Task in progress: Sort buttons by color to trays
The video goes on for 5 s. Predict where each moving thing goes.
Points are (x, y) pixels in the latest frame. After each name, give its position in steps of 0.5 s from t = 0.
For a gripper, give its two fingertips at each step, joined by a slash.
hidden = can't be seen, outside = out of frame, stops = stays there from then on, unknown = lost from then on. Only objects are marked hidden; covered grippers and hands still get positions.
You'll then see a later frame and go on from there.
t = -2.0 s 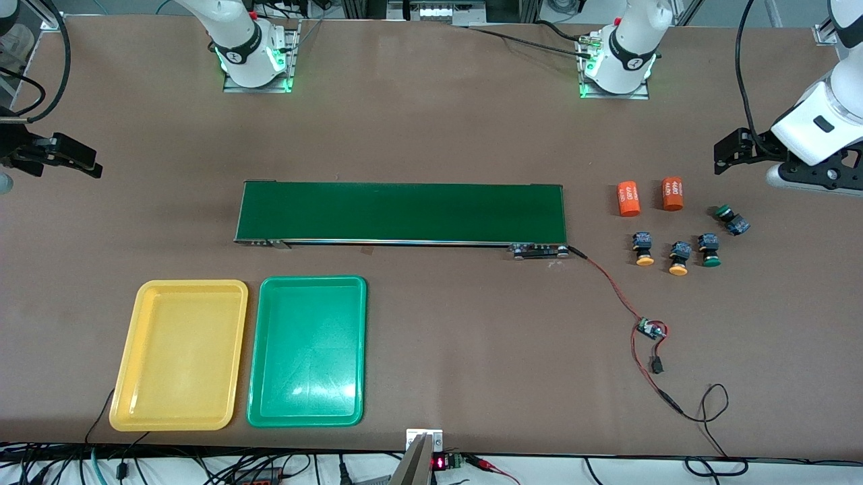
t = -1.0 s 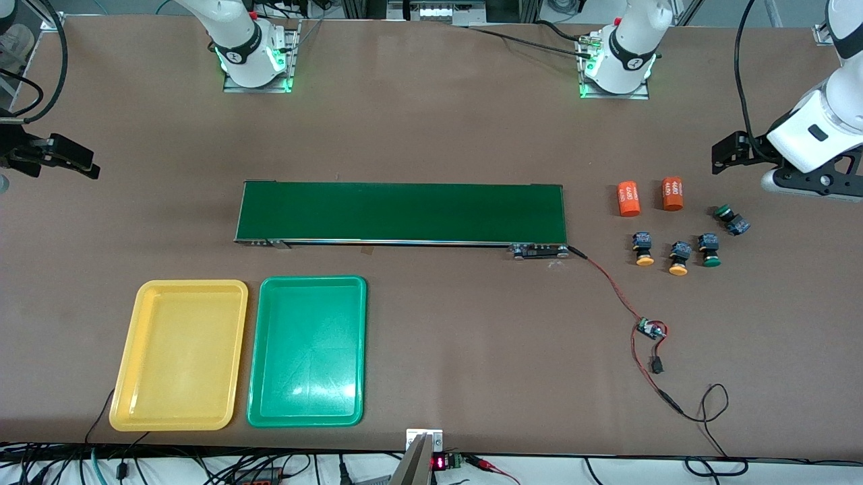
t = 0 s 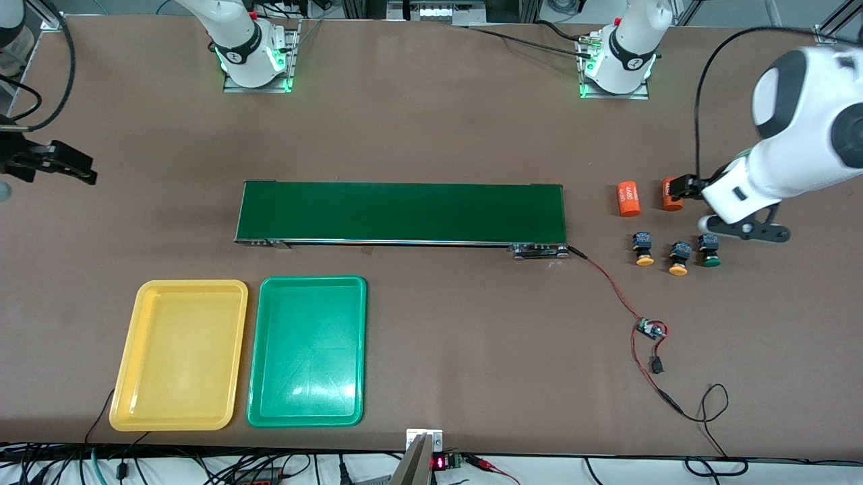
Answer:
orange cylinder: (628, 198) (628, 198) (628, 198) (628, 198) (622, 211) hidden hidden (530, 199) (525, 203) (518, 206) (509, 209)
robot's left gripper: (676, 196)/(722, 203) (637, 205)/(676, 208) (617, 198)/(652, 201) (614, 203)/(639, 204) (613, 213)/(631, 214) (586, 219)/(607, 226) (542, 204)/(554, 220) (523, 188)/(527, 206) (518, 194)/(520, 212) (517, 186)/(521, 220) (533, 171)/(556, 202)
robot's right gripper: (37, 177)/(93, 179) (25, 168)/(82, 172) (26, 165)/(82, 168) (30, 167)/(86, 171) (30, 170)/(86, 173) (30, 171)/(86, 175) (27, 177)/(83, 181) (21, 181)/(77, 185) (19, 183)/(76, 187) (20, 183)/(76, 188) (27, 183)/(83, 187)

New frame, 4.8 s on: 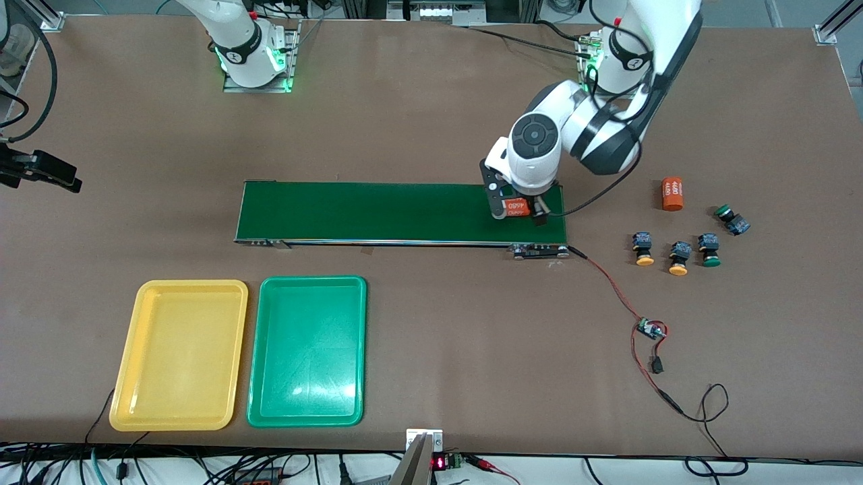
orange cylinder: (514, 207) (504, 210) (495, 210) (486, 209) (478, 210) (470, 209) (461, 209) (452, 209) (444, 209) (436, 209) (428, 209)
robot's left gripper: (524, 182)/(534, 216) (539, 170)/(575, 193) (597, 201)/(643, 210) (631, 238)/(673, 239) (632, 250)/(669, 252) (624, 244)/(656, 246) (628, 246)/(644, 247) (631, 242)/(647, 244) (563, 220)/(580, 222) (521, 208)/(537, 210) (510, 202)/(527, 205)
robot's right gripper: (20, 183)/(77, 188) (36, 185)/(92, 187) (37, 184)/(94, 186) (52, 185)/(106, 186) (49, 180)/(103, 181) stops

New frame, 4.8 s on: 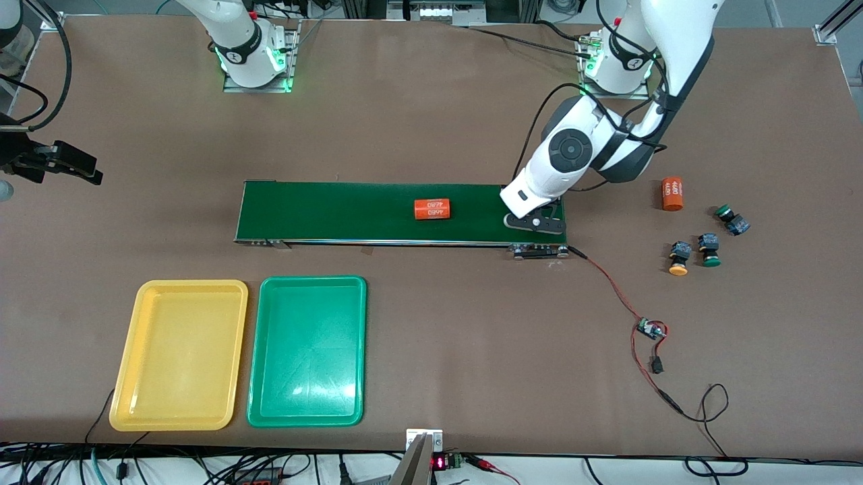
orange cylinder: (431, 209) (424, 209) (415, 209) (407, 209) (399, 209) (391, 209) (383, 209) (375, 208) (367, 207) (359, 207) (351, 207)
yellow push button: hidden hidden (510, 207) (502, 207) (494, 207) (486, 207) (477, 207) (469, 207) (461, 207) (453, 207) (445, 207)
yellow push button: (680, 259) (680, 259) (680, 259) (680, 259) (680, 259) (680, 259) (680, 259) (650, 251) (620, 244) hidden hidden
robot's left gripper: (512, 204)/(528, 206) (505, 202)/(533, 206) (540, 222)/(578, 223) (623, 241)/(662, 245) (665, 253)/(704, 257) (665, 255)/(701, 262) (671, 257)/(688, 260) (668, 253)/(685, 257) (596, 236)/(614, 239) (530, 210)/(547, 212) (523, 211)/(540, 212)

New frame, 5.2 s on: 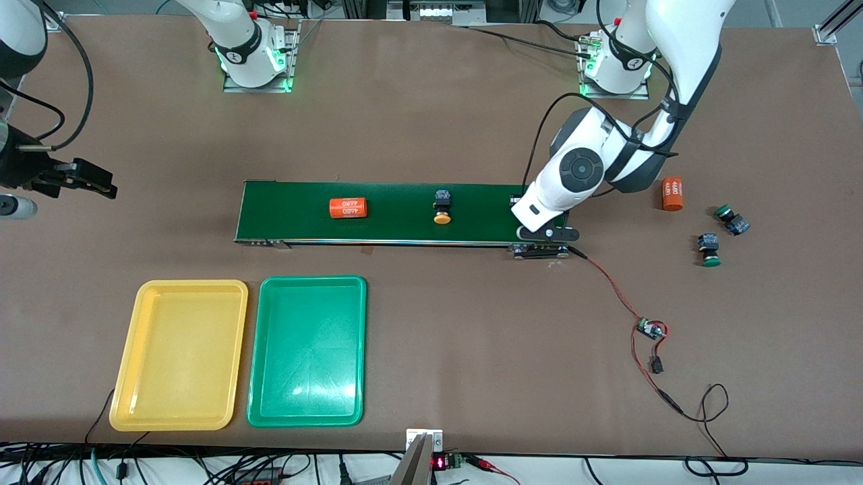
orange cylinder: (348, 207) (339, 207) (333, 207) (323, 207) (315, 207) (307, 207) (300, 207) (292, 206) (283, 206) (276, 206) (267, 206)
yellow push button: (442, 207) (434, 207) (426, 207) (417, 207) (409, 206) (404, 207) (398, 216) hidden hidden hidden hidden
yellow push button: hidden hidden (510, 206) (502, 206) (494, 206) (487, 206) (479, 206) (471, 206) (462, 206) (455, 206) (447, 205)
robot's left gripper: (521, 209)/(538, 210) (508, 207)/(533, 207) (535, 211)/(575, 210) (626, 218)/(669, 224) (671, 208)/(710, 213) (682, 201)/(718, 209) (674, 201)/(709, 208) (662, 195)/(695, 201) (658, 192)/(676, 197) (660, 199)/(676, 208) (606, 205)/(619, 221)
robot's right gripper: (60, 193)/(112, 194) (145, 218)/(195, 213) (270, 213)/(314, 211) (347, 218)/(388, 215) (381, 211)/(418, 209) (386, 215)/(415, 214) (394, 221)/(407, 221) (340, 261)/(354, 263) (217, 325)/(232, 325) (196, 342)/(210, 341) (185, 347)/(217, 344)

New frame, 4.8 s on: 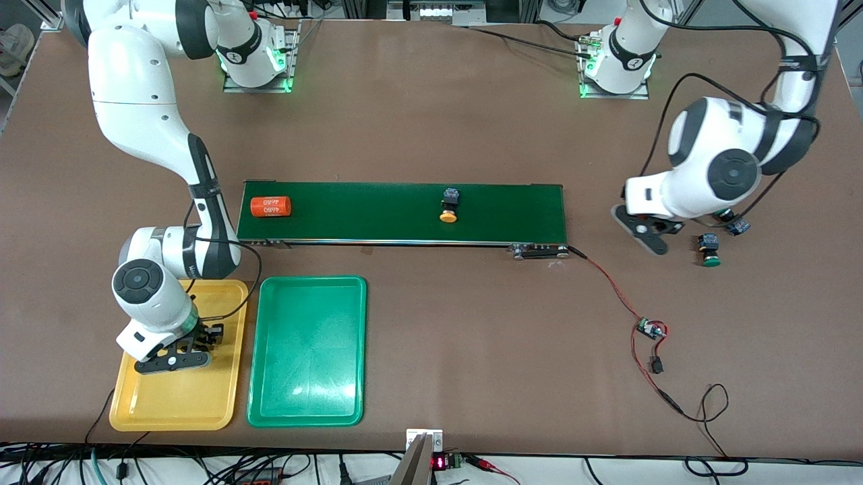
orange cylinder: (270, 206) (262, 206) (253, 206) (244, 206) (235, 206) (212, 216) (197, 222) (197, 222) (197, 222) hidden (197, 222)
orange cylinder: hidden (569, 206) (551, 205) (532, 203) (514, 202) (506, 204) (498, 205) (490, 205) (481, 205) (473, 205) (465, 205)
yellow push button: (449, 205) (442, 205) (433, 205) (424, 205) (415, 205) hidden hidden (384, 225) (284, 272) (189, 301) (167, 317)
green push button: (709, 251) (709, 251) (709, 251) (709, 251) (709, 251) (709, 251) (709, 251) (709, 251) (709, 251) (705, 245) (671, 235)
robot's left gripper: (625, 206)/(640, 221) (559, 197)/(565, 216) (533, 195)/(535, 214) (530, 190)/(533, 222) (569, 191)/(582, 228) (628, 205)/(664, 227) (682, 234)/(722, 238) (686, 251)/(722, 253) (693, 248)/(728, 251) (695, 250)/(713, 252) (665, 233)/(679, 235)
robot's right gripper: (185, 349)/(210, 346) (192, 325)/(233, 321) (245, 277)/(288, 271) (300, 235)/(343, 235) (361, 201)/(401, 203) (384, 196)/(421, 199) (391, 207)/(413, 210) (388, 221)/(403, 225) (287, 275)/(304, 280) (181, 302)/(199, 303) (151, 321)/(169, 320)

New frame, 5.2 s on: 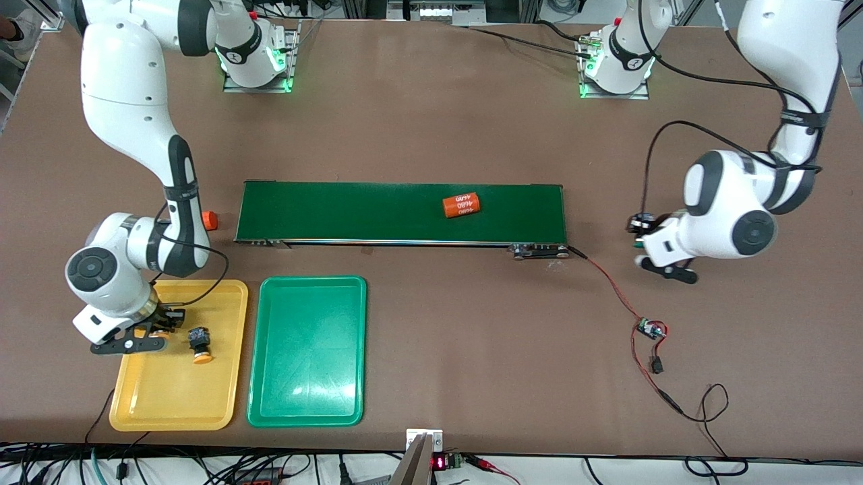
orange cylinder: (461, 205) (454, 205) (445, 205) (437, 206) (429, 206) (421, 206) (413, 206) (405, 207) (398, 207) (389, 207) (382, 207)
green push button: (641, 232) (573, 222) (531, 212) (524, 212) (516, 212) (509, 212) (500, 212) (493, 212) (484, 212) (477, 212) (469, 212)
green push button: hidden (732, 220) (732, 220) (732, 220) (732, 220) hidden (732, 220) (732, 220) (731, 220) (722, 220) (686, 226)
robot's left gripper: (632, 229)/(647, 233) (555, 219)/(570, 224) (522, 206)/(536, 211) (515, 208)/(538, 217) (575, 211)/(613, 218) (674, 229)/(713, 224) (729, 234)/(766, 224) (734, 230)/(766, 217) (721, 229)/(742, 219) (717, 226)/(730, 220) (662, 234)/(678, 233)
robot's right gripper: (151, 329)/(170, 328) (156, 327)/(189, 326) (130, 300)/(173, 300) (179, 279)/(221, 286) (155, 272)/(197, 283) (102, 243)/(149, 256) (110, 221)/(158, 231) (59, 221)/(109, 229) (48, 206)/(97, 211) (61, 193)/(109, 197) (51, 192)/(101, 197)

